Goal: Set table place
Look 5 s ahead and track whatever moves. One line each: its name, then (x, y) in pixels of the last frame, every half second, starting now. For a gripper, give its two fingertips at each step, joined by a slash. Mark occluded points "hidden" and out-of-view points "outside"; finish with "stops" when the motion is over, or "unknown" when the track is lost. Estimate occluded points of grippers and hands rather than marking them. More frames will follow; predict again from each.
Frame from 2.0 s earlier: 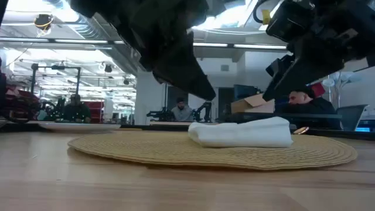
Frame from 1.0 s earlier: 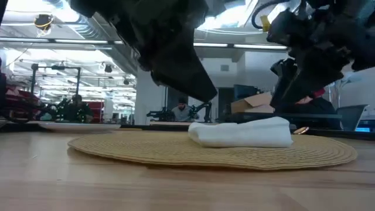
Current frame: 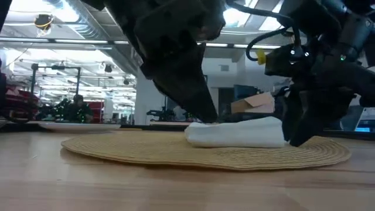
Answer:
white cloth napkin: (237, 134) (238, 133) (238, 133) (233, 128) (214, 125) (178, 127) (144, 127) (111, 131) (78, 132) (54, 132) (47, 134)
left gripper: (213, 123)/(203, 120) (209, 136)/(202, 131) (205, 149)/(200, 143) (204, 132)/(201, 127) (182, 121)/(180, 117) (135, 117)/(134, 114) (91, 115)/(92, 110) (47, 131)/(50, 127) outside outside outside

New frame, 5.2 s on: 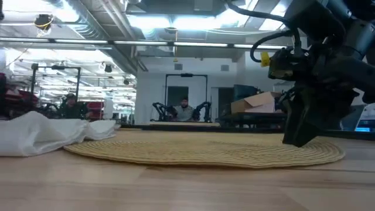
white cloth napkin: (44, 134) (43, 134) (41, 134) (40, 134) (39, 134) (40, 134) (40, 134) (45, 134) (51, 135) (55, 135) (55, 135)
round woven placemat: (204, 148) (204, 148) (200, 148) (194, 147) (193, 147) (194, 147) (196, 148) (211, 149) (230, 151) (240, 151) (240, 151)
left gripper: outside outside outside outside outside outside outside outside outside (28, 96)/(32, 91) (109, 99)/(112, 95)
right gripper: (298, 147)/(285, 143) (298, 147)/(285, 143) (293, 146)/(280, 143) (286, 146)/(277, 142) (279, 137)/(274, 134) (279, 136)/(275, 133) (283, 144)/(278, 141) (298, 144)/(292, 142) (315, 146)/(308, 144) (306, 130)/(302, 127) (260, 112)/(257, 110)

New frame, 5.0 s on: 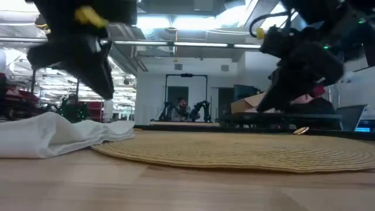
white cloth napkin: (55, 135) (55, 135) (54, 135) (53, 135) (51, 136) (50, 136) stops
round woven placemat: (240, 151) (240, 151) (242, 151) (248, 151) (255, 152) (254, 152) (251, 152) (249, 152) (249, 152) (252, 153) (253, 156)
left gripper: (109, 99)/(112, 95) (87, 117)/(91, 115) (80, 129)/(85, 127) (72, 130)/(77, 128) (65, 130)/(69, 128) (72, 119)/(76, 117) (83, 105)/(87, 103) (89, 94)/(92, 91) (74, 92)/(78, 88) stops
right gripper: (260, 112)/(257, 110) (243, 113)/(240, 110) (254, 135)/(251, 132) (264, 143)/(260, 140) (272, 143)/(267, 141) (270, 143)/(266, 141) (267, 143)/(262, 140) (262, 142)/(258, 139) (255, 141)/(251, 139) (257, 141)/(253, 139) (260, 143)/(256, 140)

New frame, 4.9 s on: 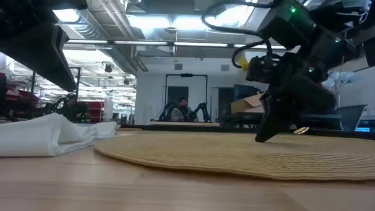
left gripper: (71, 91)/(76, 88) (74, 88)/(79, 84) (75, 88)/(79, 84) (75, 88)/(80, 84) (75, 87)/(80, 83) (69, 90)/(74, 86) (52, 101)/(58, 97) (36, 112)/(41, 108) (24, 122)/(31, 118) (21, 130)/(28, 126) (8, 144)/(13, 139)
right gripper: (260, 142)/(256, 140) (262, 144)/(257, 141) (261, 143)/(257, 140) (261, 143)/(256, 140) (233, 111)/(229, 108) (197, 92)/(194, 89) (159, 102)/(157, 99) (122, 113)/(120, 109) (101, 123)/(97, 120) (105, 134)/(96, 131) (110, 134)/(99, 131)

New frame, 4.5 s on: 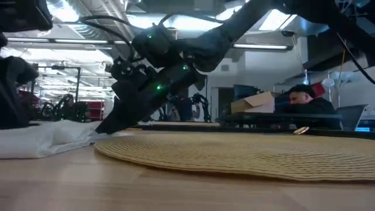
white cloth napkin: (45, 139) (48, 138) (52, 135) (52, 135) (50, 137) (50, 137) (50, 137) (49, 137) (50, 136) (56, 134) (56, 134)
left gripper: (21, 130)/(28, 126) (8, 144)/(13, 139) (21, 127)/(27, 123) (55, 114)/(61, 110) (61, 125)/(77, 124) (45, 128)/(62, 127) (28, 134)/(46, 131) (12, 141)/(26, 134) (28, 115)/(38, 110) (4, 116)/(12, 111) (2, 114)/(10, 109)
right gripper: (105, 134)/(96, 131) (110, 134)/(99, 131) (118, 133)/(108, 131) (118, 133)/(108, 131) (117, 133)/(107, 131) (117, 133)/(106, 131) (117, 133)/(106, 131) (117, 133)/(106, 131) (117, 133)/(106, 131) (123, 132)/(112, 130) (123, 132)/(112, 130)

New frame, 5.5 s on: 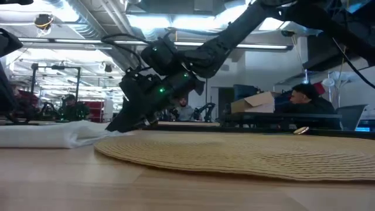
round woven placemat: (254, 155) (254, 155) (254, 155) (254, 155) (254, 155) (254, 155) (257, 156) (244, 152) (245, 151) (248, 150) (258, 152)
left gripper: (7, 113)/(16, 107) (8, 113)/(18, 107) (8, 113)/(18, 107) (8, 113)/(18, 107) (8, 113)/(18, 107) (8, 113)/(18, 107) (69, 116)/(76, 112) (46, 114)/(55, 110) (42, 114)/(51, 110) (42, 114)/(51, 110) (39, 114)/(48, 110)
right gripper: (120, 132)/(107, 130) (118, 132)/(103, 130) (120, 132)/(104, 129) (121, 131)/(101, 129) (111, 129)/(97, 125) (120, 105)/(113, 105) (180, 138)/(177, 137) (174, 138)/(169, 137) (178, 137)/(174, 137) (183, 137)/(178, 137) (188, 138)/(184, 137)

